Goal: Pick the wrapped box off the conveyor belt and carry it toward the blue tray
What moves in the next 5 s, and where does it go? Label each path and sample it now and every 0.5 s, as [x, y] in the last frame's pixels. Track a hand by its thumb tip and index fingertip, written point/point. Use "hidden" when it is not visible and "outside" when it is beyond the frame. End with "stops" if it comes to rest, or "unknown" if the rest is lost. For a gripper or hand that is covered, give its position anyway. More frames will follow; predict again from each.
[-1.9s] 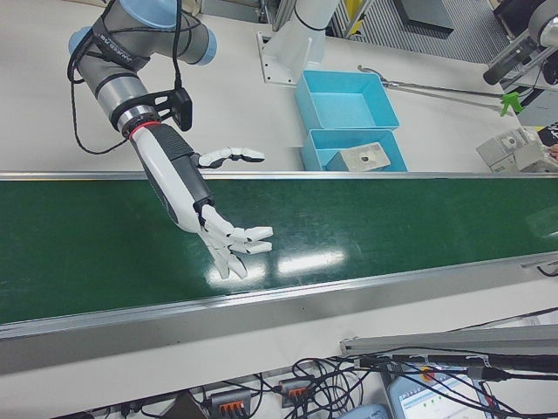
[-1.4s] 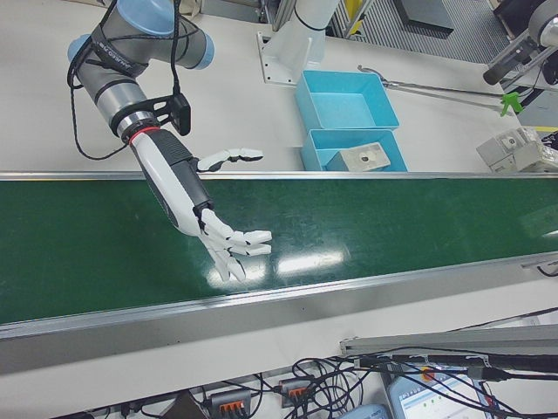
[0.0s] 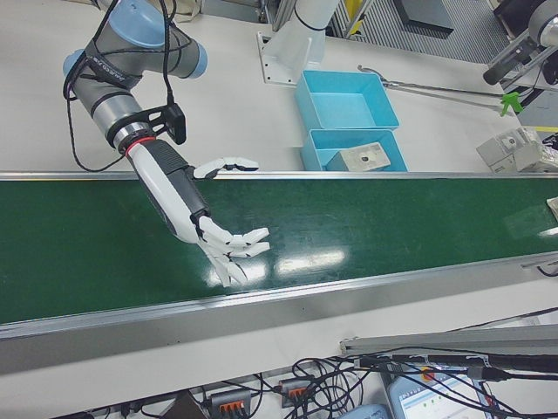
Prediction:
white plastic-wrapped box: [555, 208] [552, 208] [549, 208] [547, 208] [544, 206] [541, 205] [538, 204] [535, 204] [530, 203] [524, 203] [519, 203]
white five-fingered robot hand: [258, 166]/[268, 231] [258, 164]/[267, 230] [257, 163]/[267, 228] [256, 162]/[266, 227] [256, 162]/[266, 224] [257, 161]/[267, 224] [258, 159]/[267, 223] [259, 158]/[268, 223] [259, 155]/[270, 222] [260, 152]/[272, 220] [261, 148]/[273, 218]

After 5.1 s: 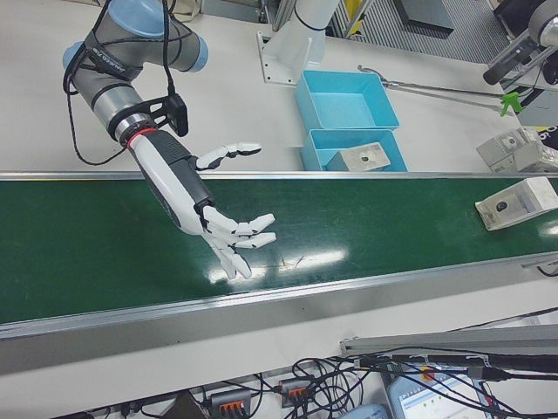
white plastic-wrapped box: [517, 203] [509, 204] [502, 204] [494, 204] [485, 205] [476, 205] [467, 205] [457, 206] [448, 206] [437, 207] [427, 207]
white five-fingered robot hand: [261, 148]/[274, 217] [260, 149]/[273, 217] [260, 150]/[272, 217] [260, 151]/[271, 217] [261, 152]/[272, 217] [261, 152]/[272, 217] [264, 154]/[276, 217] [281, 162]/[293, 218] [302, 168]/[315, 222] [327, 174]/[339, 227] [351, 179]/[364, 233]

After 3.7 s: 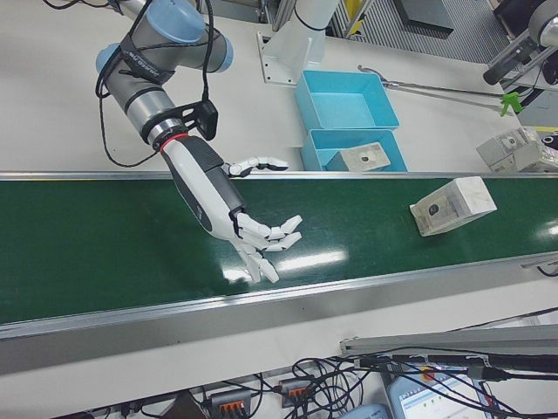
white plastic-wrapped box: [453, 206] [443, 206] [433, 207] [423, 207] [412, 208] [401, 208] [390, 208] [379, 207] [375, 198] [383, 174] [391, 149]
white five-fingered robot hand: [289, 165]/[301, 218] [313, 171]/[326, 224] [338, 176]/[350, 230] [358, 180]/[371, 235] [358, 177]/[373, 236] [357, 178]/[375, 234] [356, 180]/[376, 231] [357, 179]/[377, 234] [359, 170]/[381, 226] [365, 149]/[392, 197] [370, 128]/[402, 169]

